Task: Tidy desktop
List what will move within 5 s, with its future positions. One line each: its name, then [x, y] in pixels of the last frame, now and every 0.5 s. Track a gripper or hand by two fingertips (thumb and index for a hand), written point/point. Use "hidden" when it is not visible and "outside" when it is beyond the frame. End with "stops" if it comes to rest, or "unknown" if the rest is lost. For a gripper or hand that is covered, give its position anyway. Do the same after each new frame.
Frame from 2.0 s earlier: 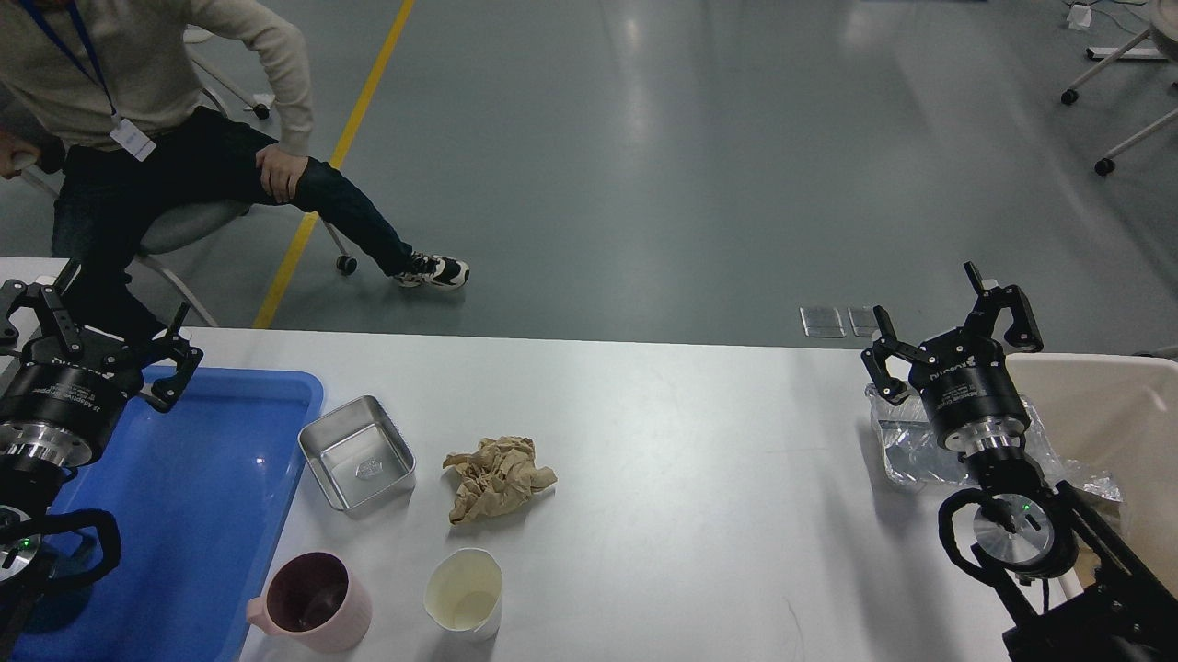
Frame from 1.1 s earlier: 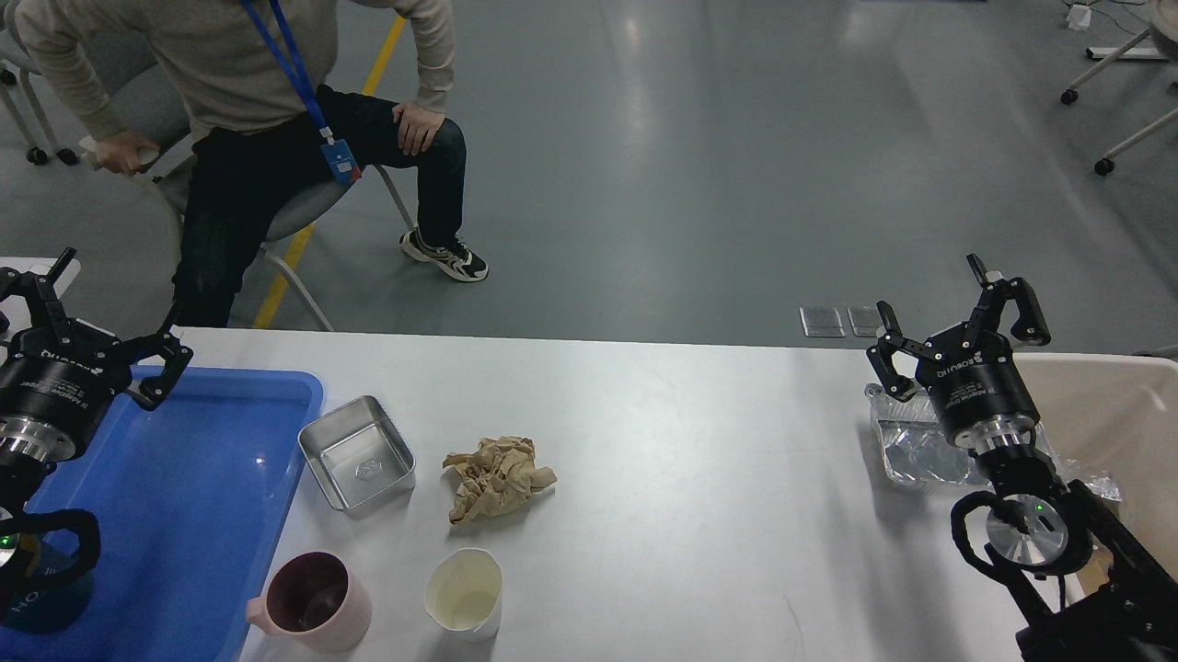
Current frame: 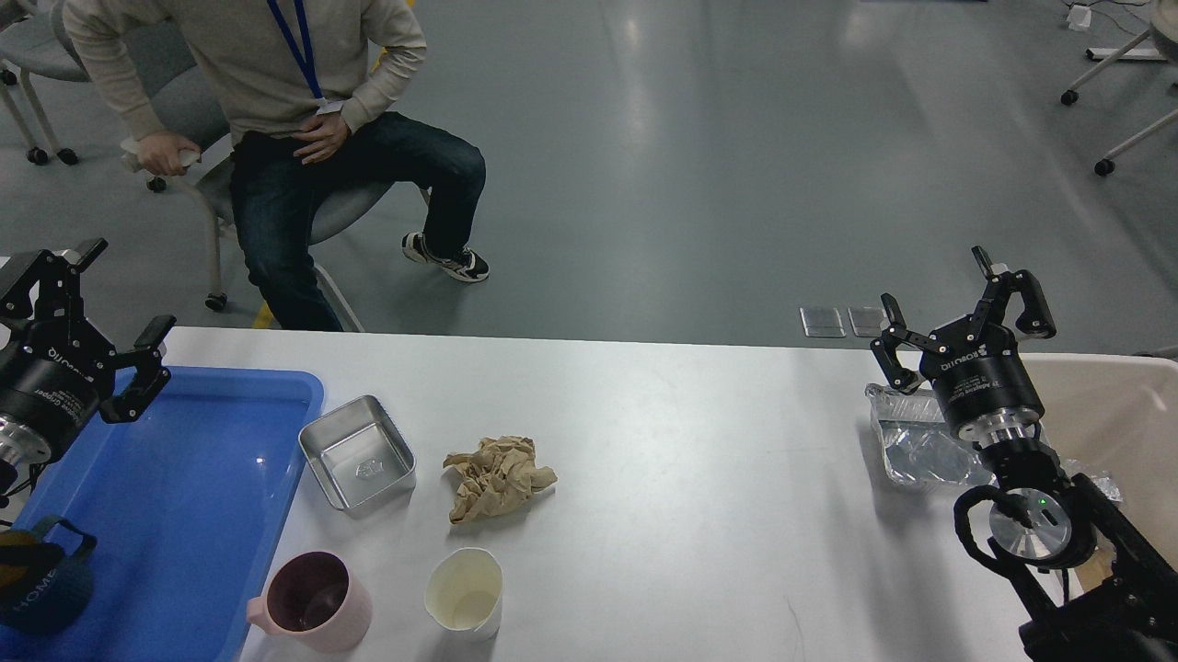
pink mug: [309, 601] [309, 601] [309, 601] [309, 601] [309, 601] [309, 601] [309, 601] [309, 602] [309, 603] [337, 596] [331, 566]
hand on the left: [197, 151]/[182, 173] [231, 162]/[217, 184] [252, 172]/[238, 194] [277, 180]/[264, 204] [323, 213]/[306, 236] [365, 253]/[340, 275] [398, 285]/[365, 304] [398, 285]/[367, 303] [399, 285]/[370, 303] [395, 288]/[366, 306] [381, 293]/[357, 310]
hand on the right: [300, 127]/[291, 140] [335, 117]/[328, 130] [347, 122]/[336, 136] [362, 123]/[349, 140] [384, 150]/[377, 166] [402, 182]/[401, 197] [430, 218]/[433, 231] [439, 231]/[444, 244] [446, 242]/[451, 255] stops
robot's left gripper: [106, 243]/[168, 313] [159, 323]/[154, 395] [179, 357]/[129, 403] [189, 391]/[130, 430] [254, 490]/[195, 525] [269, 556]/[206, 573] [285, 561]/[222, 566] [311, 580]/[256, 576] [309, 579]/[276, 575] [307, 582]/[307, 582] [304, 548]/[304, 548]
robot's right gripper: [972, 240]/[890, 284] [981, 242]/[899, 287] [988, 243]/[910, 292] [989, 242]/[911, 291] [990, 240]/[911, 289] [990, 244]/[912, 293] [994, 243]/[915, 292] [1007, 239]/[927, 288] [1011, 238]/[930, 287] stops

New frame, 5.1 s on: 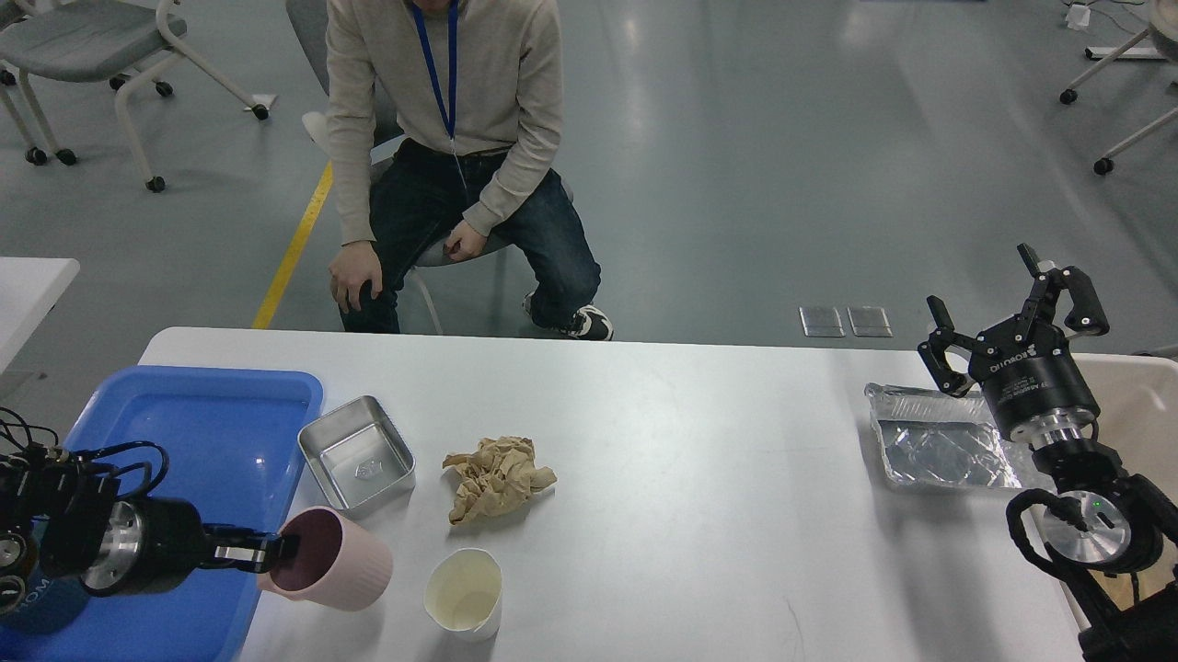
pink mug: [328, 559] [200, 502] [171, 533] [146, 564] [138, 584] [152, 588] stops
robot's left gripper: [291, 533]/[291, 533] [148, 472]/[147, 471] [137, 525]/[135, 525] [101, 561]/[98, 561] [95, 571]/[91, 571] [144, 578]/[79, 583] [145, 485]/[74, 492] [173, 361]/[103, 355] [139, 349]/[68, 337] [151, 348]/[82, 347] [218, 371]/[159, 394]
robot's right gripper: [1017, 237]/[935, 285] [1019, 234]/[937, 282] [1027, 233]/[944, 282] [1032, 237]/[948, 285] [1031, 238]/[948, 285] [1030, 238]/[947, 286] [1033, 233]/[949, 281] [1049, 227]/[964, 277] stops

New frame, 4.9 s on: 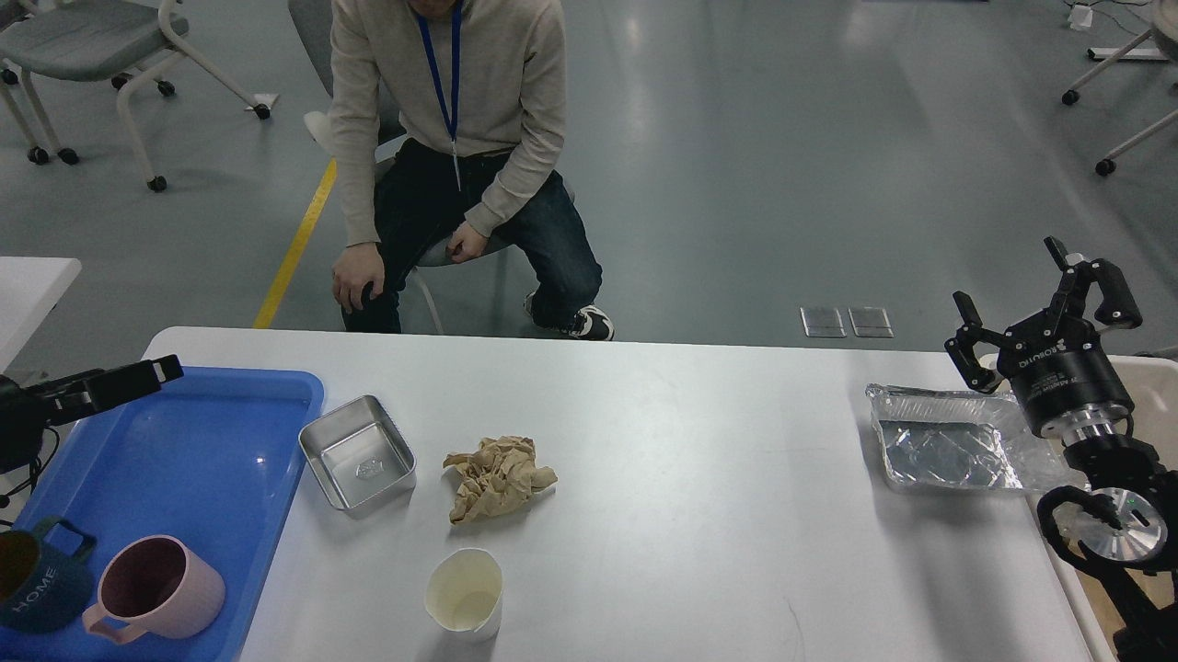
small stainless steel container: [357, 454] [357, 454] [357, 454] [357, 454] [357, 454] [356, 455] [355, 456] [353, 433] [284, 384] [176, 359] [166, 396]
hand on the left: [379, 294]/[359, 311] [377, 294]/[356, 311] [377, 294]/[357, 311] [367, 299]/[356, 315] [360, 316]/[354, 332] [368, 327]/[361, 343] [375, 329]/[369, 345] [379, 336]/[372, 353] [376, 334]/[369, 351] [373, 329]/[367, 350] [401, 330]/[387, 351]
hand on the right: [449, 245]/[453, 259] [446, 245]/[451, 259] [447, 245]/[452, 259] [450, 240]/[456, 255] [542, 226]/[541, 252] [562, 235]/[556, 268] [556, 251]/[546, 287] [559, 267]/[550, 302] [558, 267]/[548, 304] [557, 273]/[556, 310] [555, 281]/[557, 316]
robot's left gripper: [197, 363]/[136, 382] [285, 391]/[233, 416] [309, 425]/[268, 465] [316, 440]/[282, 485] [318, 469]/[295, 503] [328, 483]/[308, 515] [330, 499]/[326, 506] [340, 487]/[340, 487] [259, 433]/[259, 433] [126, 403]/[126, 403] [104, 454]/[104, 454]

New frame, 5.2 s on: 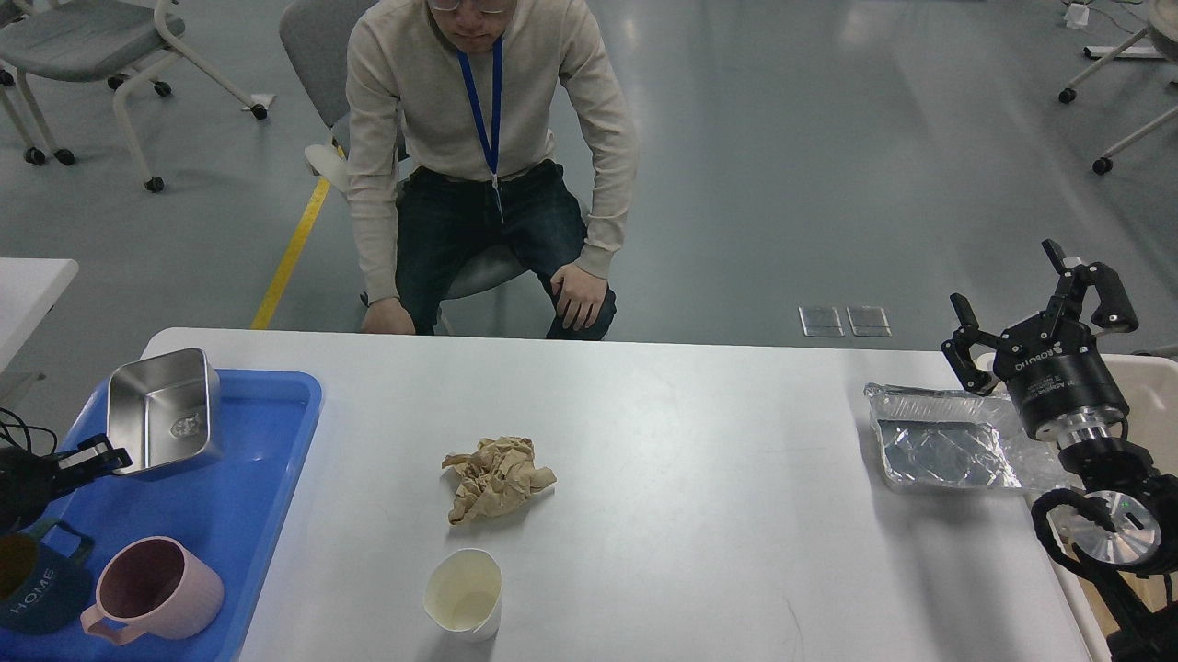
small stainless steel container: [162, 412] [191, 441] [210, 458] stops
hand on the left: [412, 331]/[396, 351] [415, 333]/[399, 353] [415, 333]/[398, 353] [416, 333]/[399, 353] [417, 333]/[400, 353] [444, 318]/[429, 340] [508, 281]/[499, 309] [513, 276]/[508, 303] stops
hand on the right: [554, 285]/[558, 318] [554, 285]/[558, 317] [555, 285]/[558, 316] [556, 285]/[560, 316] [557, 290]/[563, 319] [540, 291]/[548, 318] [497, 280]/[499, 303] [502, 270]/[499, 300] stops
robot's left gripper: [133, 458]/[133, 458] [144, 482]/[141, 483] [187, 451]/[129, 484] [208, 354]/[150, 386] [258, 327]/[196, 338] [249, 203]/[206, 239] [222, 124]/[289, 196] [174, 264]/[258, 300] [193, 284]/[277, 312] [198, 290]/[281, 316] [199, 292]/[282, 319]
robot's right gripper: [1043, 234]/[959, 283] [1041, 237]/[958, 286] [1040, 240]/[957, 289] [1041, 239]/[957, 288] [1044, 238]/[960, 287] [1047, 238]/[963, 287] [1050, 240]/[966, 289] [1071, 229]/[988, 283] [1073, 235]/[1024, 305] [999, 244]/[1001, 304] [949, 350]/[993, 380]

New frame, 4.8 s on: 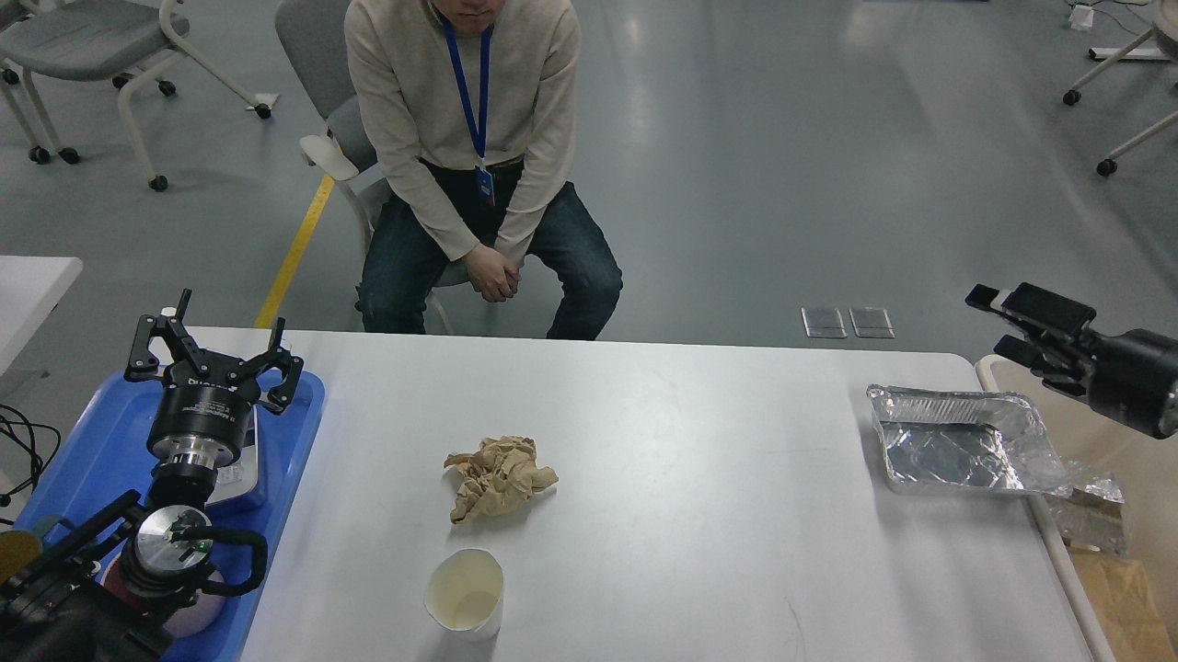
aluminum foil tray: [959, 438] [959, 438] [959, 438] [959, 438] [959, 438] [959, 438] [959, 438] [951, 433] [945, 415] [971, 403] [932, 399]
robot's left gripper: [197, 291]/[280, 318] [200, 297]/[282, 324] [202, 311]/[284, 337] [202, 321]/[283, 346] [205, 323]/[285, 349] stops
robot's right gripper: [963, 289]/[991, 333] [947, 390]/[999, 413] [994, 419]/[1062, 431] [992, 437]/[1066, 432] [1016, 441]/[1092, 448] [1000, 461]/[1075, 471] [1011, 463]/[1057, 470] [1026, 476]/[1026, 476] [1006, 461]/[1006, 461] [1047, 447]/[1047, 447] [1128, 440]/[1128, 440]

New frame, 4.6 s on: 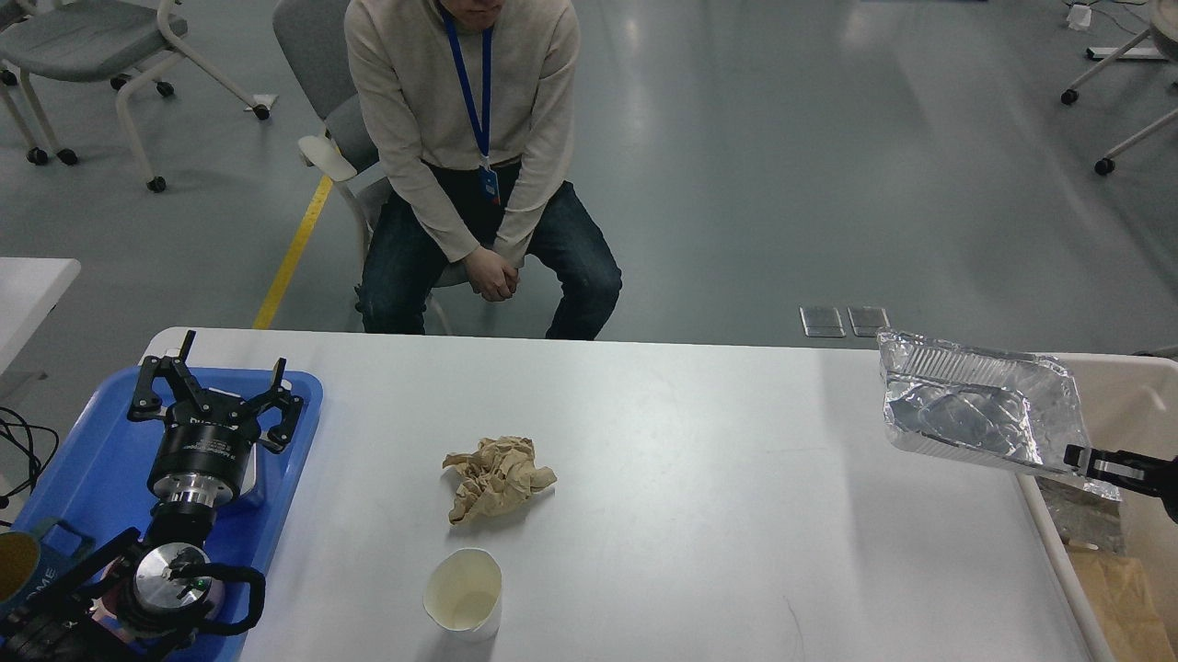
aluminum foil tray: [983, 405] [916, 397] [849, 389] [784, 425] [772, 426] [781, 425] [789, 425] stops
robot's left gripper: [201, 333]/[281, 359] [201, 330]/[282, 356] [194, 327]/[275, 354] [185, 321]/[267, 348] [154, 292]/[235, 331] [116, 204]/[153, 273] [139, 184]/[168, 257] [112, 299]/[66, 361] [109, 291]/[59, 349] [208, 321]/[167, 376] [326, 386]/[282, 426]
robot's right gripper: [1062, 449]/[1062, 449] [1128, 430]/[1128, 430] [944, 406]/[944, 406] [865, 440]/[865, 440] [859, 439]/[859, 439] [867, 438]/[867, 438] [890, 435]/[890, 435] stops

